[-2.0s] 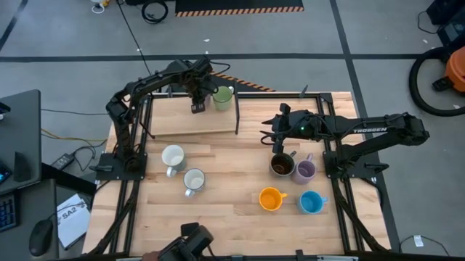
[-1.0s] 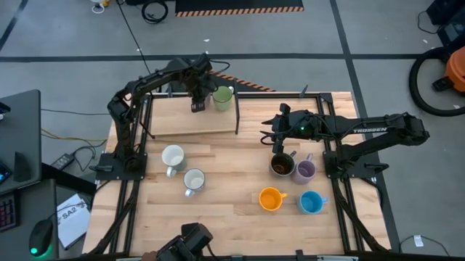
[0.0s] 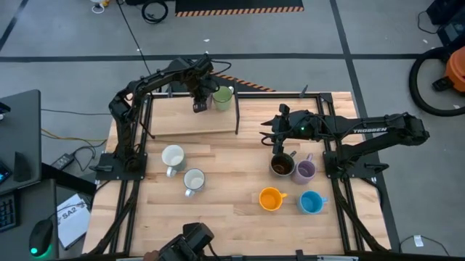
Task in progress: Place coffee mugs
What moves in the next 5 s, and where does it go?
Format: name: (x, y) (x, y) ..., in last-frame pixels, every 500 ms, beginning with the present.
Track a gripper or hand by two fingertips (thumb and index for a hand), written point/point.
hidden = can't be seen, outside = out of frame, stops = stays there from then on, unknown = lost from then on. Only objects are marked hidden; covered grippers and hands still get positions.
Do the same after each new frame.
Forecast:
human hand: (164, 260)/(159, 252) (164, 260)/(159, 252) (165, 260)/(160, 254) (179, 260)/(177, 252) (202, 260)/(204, 248) (204, 260)/(207, 242) (206, 260)/(208, 244) (205, 260)/(207, 247) stops
robot's left gripper: (205, 103)/(205, 104) (205, 103)/(205, 105) (205, 99)/(206, 104) (211, 91)/(211, 97) (219, 101)/(216, 107) (221, 101)/(219, 107) (222, 102)/(221, 105) stops

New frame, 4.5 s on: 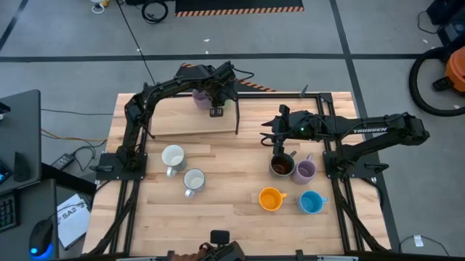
human hand: (203, 260)/(206, 250) (204, 260)/(206, 249) (204, 260)/(206, 248) (204, 260)/(206, 246) (215, 258)/(200, 249) (229, 254)/(193, 255) outside outside outside outside outside
robot's left gripper: (222, 103)/(222, 104) (224, 102)/(224, 104) (224, 102)/(224, 104) (224, 101)/(224, 105) (224, 96)/(224, 101) (213, 101)/(214, 107) (204, 127)/(206, 132) (184, 151)/(187, 156) (177, 162)/(180, 167) (162, 173)/(164, 179) (169, 176)/(171, 182)

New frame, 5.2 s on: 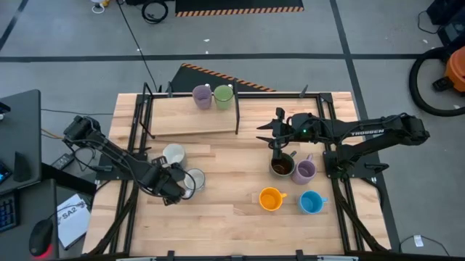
robot's left gripper: (172, 178)/(174, 184) (178, 179)/(179, 185) (168, 172)/(169, 178) (157, 165)/(160, 170) (164, 169)/(169, 173) (177, 148)/(183, 151) (175, 147)/(182, 151) (178, 143)/(186, 146) (178, 147)/(186, 149) (175, 151)/(182, 154) (174, 146)/(181, 149)

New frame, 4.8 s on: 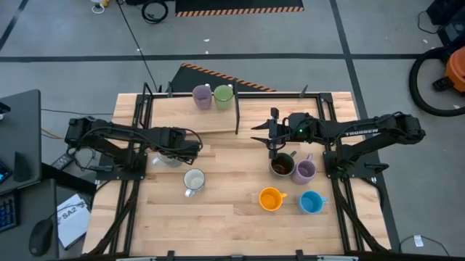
pale blue mug with white interior: (169, 154) (168, 154) (169, 154) (169, 154) (170, 152) hidden hidden (173, 123) (171, 112) (173, 103) (174, 98)
robot's left gripper: (174, 149)/(181, 152) (174, 146)/(180, 148) (175, 150)/(181, 152) (177, 150)/(182, 153) (180, 155)/(181, 155) (173, 167)/(174, 168) (171, 158)/(171, 159) (170, 138)/(169, 139) (171, 122)/(171, 123) (168, 114)/(168, 114) (167, 103)/(167, 104)

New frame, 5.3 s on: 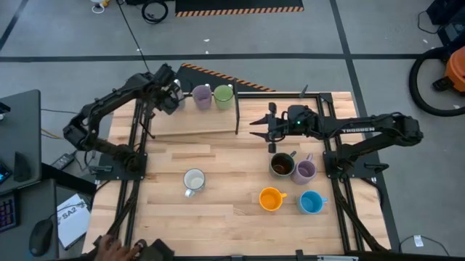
human hand: (138, 260)/(139, 246) (140, 258)/(144, 242) (139, 257)/(145, 243) (139, 257)/(145, 242) (140, 257)/(145, 241) (140, 257)/(146, 241) (140, 258)/(145, 242) (137, 260)/(141, 246) (132, 260)/(135, 245) outside outside
robot's left gripper: (167, 103)/(167, 104) (172, 103)/(171, 104) (173, 103)/(173, 104) (173, 103)/(172, 105) (174, 103)/(172, 105) (175, 102)/(171, 106) (175, 100)/(172, 104) (173, 98)/(170, 103) (170, 93)/(168, 98) (172, 92)/(171, 98) (156, 91)/(161, 94)

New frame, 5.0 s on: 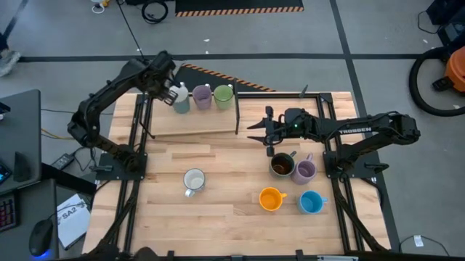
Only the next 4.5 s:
robot's left gripper: (156, 91)/(161, 94) (157, 96)/(162, 99) (160, 94)/(165, 97) (162, 92)/(167, 94) (162, 92)/(167, 94) (166, 100)/(169, 104) (169, 98)/(172, 102) (170, 97)/(174, 101) (166, 99)/(170, 103) (170, 122)/(173, 125)

